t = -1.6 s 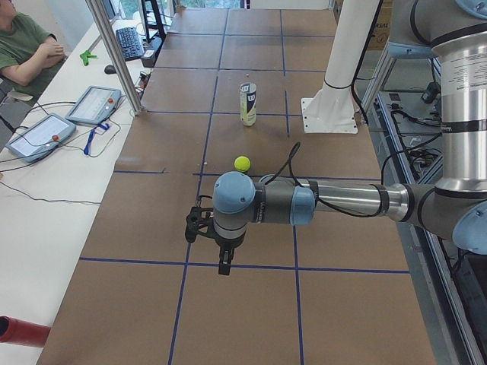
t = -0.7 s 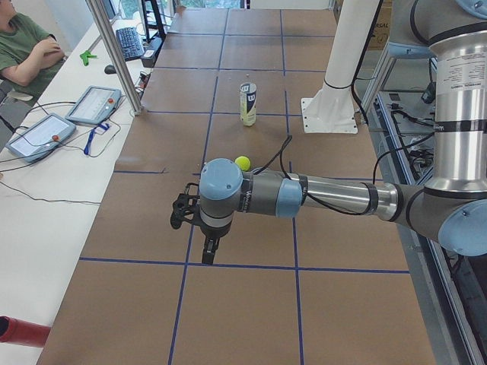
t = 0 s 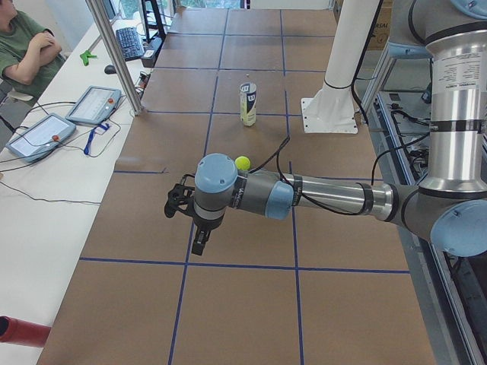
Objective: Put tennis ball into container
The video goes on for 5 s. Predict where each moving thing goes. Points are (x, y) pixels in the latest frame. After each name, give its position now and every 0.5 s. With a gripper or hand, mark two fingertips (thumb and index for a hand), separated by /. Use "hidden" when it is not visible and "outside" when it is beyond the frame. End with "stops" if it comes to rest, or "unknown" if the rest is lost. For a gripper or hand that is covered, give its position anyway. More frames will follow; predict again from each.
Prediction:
yellow tennis ball: (242, 163) (242, 163) (242, 163) (242, 163) (242, 163) (242, 163) (242, 159) (243, 150) (241, 118) (237, 83) (242, 81)
black robot gripper: (196, 254)/(201, 244) (208, 225)/(211, 216) (219, 196)/(222, 188) (231, 167)/(232, 160) (235, 169)/(236, 162) (239, 171)/(240, 163) (241, 167)/(243, 159) (243, 158)/(244, 150) (241, 125)/(241, 118) (239, 90)/(237, 84) (244, 88)/(241, 82)
human hand on the left: (47, 34)/(54, 40) (48, 35)/(55, 41) (48, 36)/(55, 42) (49, 37)/(56, 43) (47, 39)/(53, 44) (45, 40)/(51, 44) (40, 41)/(47, 45) (33, 42)/(41, 46) (37, 40)/(45, 44) (43, 39)/(49, 43) (44, 38)/(51, 42)

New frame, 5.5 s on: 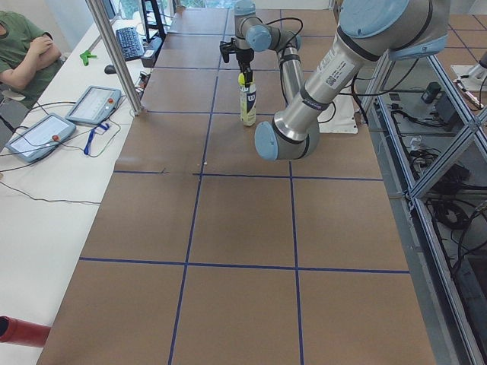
yellow tennis ball: (246, 79) (247, 84) (247, 88) stops
black robot gripper: (248, 86)/(245, 81) (239, 92)/(237, 86) (230, 98)/(229, 92) (223, 116)/(224, 111) (222, 169)/(223, 162) (222, 222)/(222, 213) (222, 261)/(222, 251) (224, 262)/(224, 253) stops
human hand on the left: (46, 37)/(52, 42) (44, 39)/(50, 43) (43, 40)/(49, 45) (42, 45)/(48, 49) (43, 59)/(49, 63) (44, 73)/(50, 77) (45, 83)/(51, 86) (46, 82)/(52, 85) stops
human hand on the right: outside outside outside outside outside outside (100, 28)/(106, 25) (103, 27)/(109, 24) (105, 25)/(111, 23) (107, 25)/(114, 23) (109, 26)/(116, 25)

